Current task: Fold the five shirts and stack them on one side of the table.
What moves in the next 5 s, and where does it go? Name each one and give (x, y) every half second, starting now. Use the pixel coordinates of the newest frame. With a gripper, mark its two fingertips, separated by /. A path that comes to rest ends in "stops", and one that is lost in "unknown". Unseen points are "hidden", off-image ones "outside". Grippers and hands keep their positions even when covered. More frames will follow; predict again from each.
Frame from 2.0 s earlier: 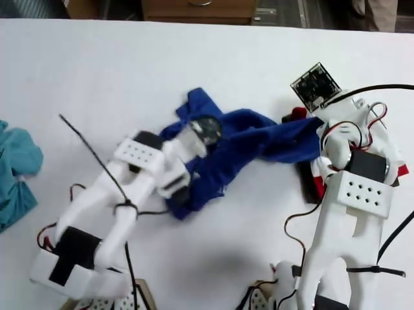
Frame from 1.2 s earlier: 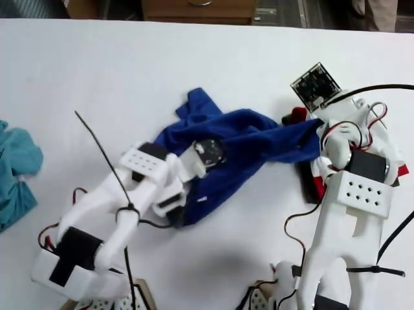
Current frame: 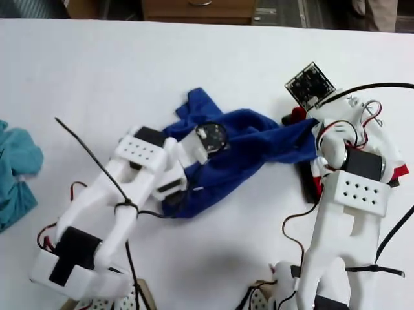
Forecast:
blue shirt: (224, 150) (223, 151) (223, 140) (228, 127) (264, 110) (270, 136) (257, 143) (249, 138) (239, 158) (259, 129) (252, 149)
left gripper: (177, 205)/(171, 197) (178, 220)/(173, 213) (164, 174)/(161, 169) (143, 131)/(141, 128) (80, 123)/(83, 121) (51, 125)/(56, 127) (40, 130)/(45, 134) (32, 129)/(37, 133) (35, 133)/(40, 136) (10, 136)/(15, 140) (19, 141)/(25, 144)
right gripper: (296, 142)/(301, 146) (294, 142)/(299, 146) (300, 107)/(306, 109) (311, 66)/(318, 67) (352, 20)/(363, 20) (389, 10)/(400, 9) (378, 7)/(390, 6) (352, 12)/(364, 10) (323, 39)/(334, 36) (361, 26)/(373, 22) (380, 10)/(393, 6)

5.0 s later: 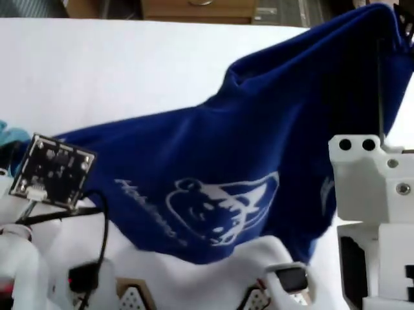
blue shirt: (252, 149) (243, 134) (234, 149) (215, 145) (212, 125) (220, 147) (225, 164) (224, 170) (222, 170) (220, 171) (218, 171)
left gripper: (19, 141)/(25, 144) (27, 141)/(32, 143) (24, 138)/(30, 140) (53, 118)/(57, 118) (94, 101)/(93, 97) (103, 126)/(100, 122) (121, 164)/(117, 160) (132, 195)/(128, 191) (135, 212)/(130, 208) (140, 214)/(125, 209) (148, 184)/(123, 180)
right gripper: (380, 10)/(393, 6) (361, 4)/(373, 1) (346, 22)/(358, 19) (302, 13)/(313, 11) (285, 21)/(292, 20) (280, 75)/(286, 75) (284, 114)/(289, 114) (284, 149)/(289, 148) (282, 167)/(287, 165) (281, 168)/(291, 162) (283, 162)/(298, 152)

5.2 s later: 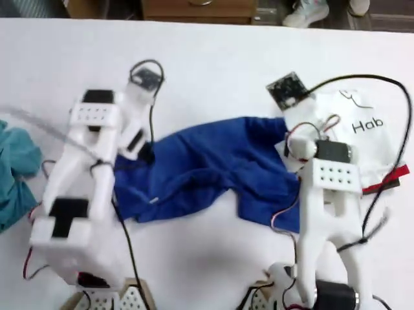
blue shirt: (217, 171) (215, 170) (213, 169) (213, 170) (213, 170) (214, 172) (216, 179) stops
left gripper: (151, 165)/(124, 163) (146, 165)/(120, 161) (142, 147)/(118, 146) (140, 169)/(115, 163) (138, 191)/(113, 181) (138, 195)/(111, 185) (138, 197)/(111, 185) (138, 202)/(112, 189) (144, 203)/(117, 192) (149, 206)/(121, 193) (146, 199)/(118, 187)
right gripper: (285, 158)/(300, 149) (252, 169)/(272, 158) (268, 187)/(287, 173) (261, 175)/(279, 162) (254, 163)/(272, 151) (238, 173)/(256, 164) (241, 194)/(259, 185) (258, 196)/(274, 184) (254, 217)/(266, 209) (254, 214)/(261, 209) (249, 218)/(255, 213)

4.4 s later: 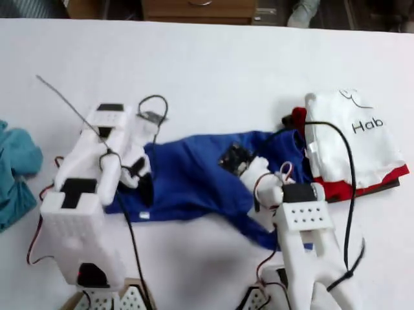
left gripper: (149, 208)/(122, 194) (146, 200)/(119, 188) (144, 193)/(116, 182) (142, 188)/(116, 177) (142, 185)/(116, 174) (142, 184)/(116, 174) (142, 183)/(116, 174) (144, 180)/(117, 171) (141, 180)/(115, 172) (116, 178)/(84, 171) (106, 178)/(72, 170)
right gripper: (255, 213)/(263, 208) (250, 217)/(256, 212) (245, 222)/(250, 217) (254, 214)/(259, 209) (271, 197)/(276, 192) (278, 173)/(283, 169) (285, 150)/(291, 145) (286, 165)/(299, 154) (268, 210)/(281, 195) (262, 230)/(269, 212) (260, 236)/(264, 216)

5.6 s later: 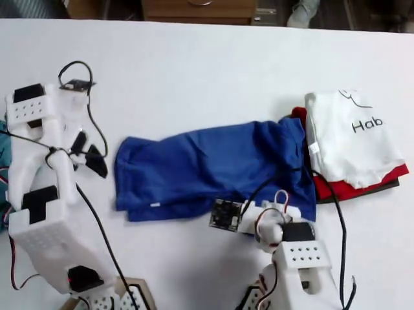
left gripper: (106, 178)/(72, 170) (106, 178)/(72, 170) (106, 178)/(72, 170) (107, 178)/(74, 170) (113, 178)/(81, 169) (113, 177)/(81, 168) (113, 176)/(80, 167) (115, 178)/(82, 169) (117, 181)/(85, 172) stops
right gripper: (259, 236)/(263, 218) (259, 235)/(263, 221) (259, 231)/(264, 217) (257, 229)/(264, 215) (252, 232)/(258, 218) (252, 231)/(258, 217) (252, 229)/(258, 216) (252, 230)/(258, 217) (251, 229)/(258, 215) (248, 222)/(255, 207) (247, 212)/(252, 201)

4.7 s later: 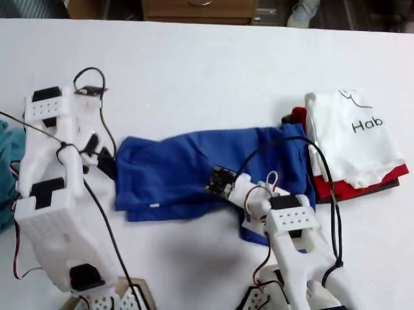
left gripper: (117, 181)/(85, 172) (117, 181)/(85, 172) (117, 181)/(85, 172) (118, 181)/(85, 172) (121, 177)/(90, 168) (137, 177)/(108, 168) (150, 188)/(124, 177) (145, 187)/(121, 177) (142, 194)/(119, 184) (144, 208)/(128, 198) (143, 209)/(131, 200)
right gripper: (247, 218)/(254, 204) (247, 208)/(252, 199) (249, 213)/(253, 206) (251, 219)/(254, 212) (254, 214)/(256, 209) (261, 205)/(264, 200) (277, 184)/(281, 180) (284, 167)/(289, 163) (280, 162)/(289, 154) (289, 186)/(303, 175) (295, 190)/(308, 178)

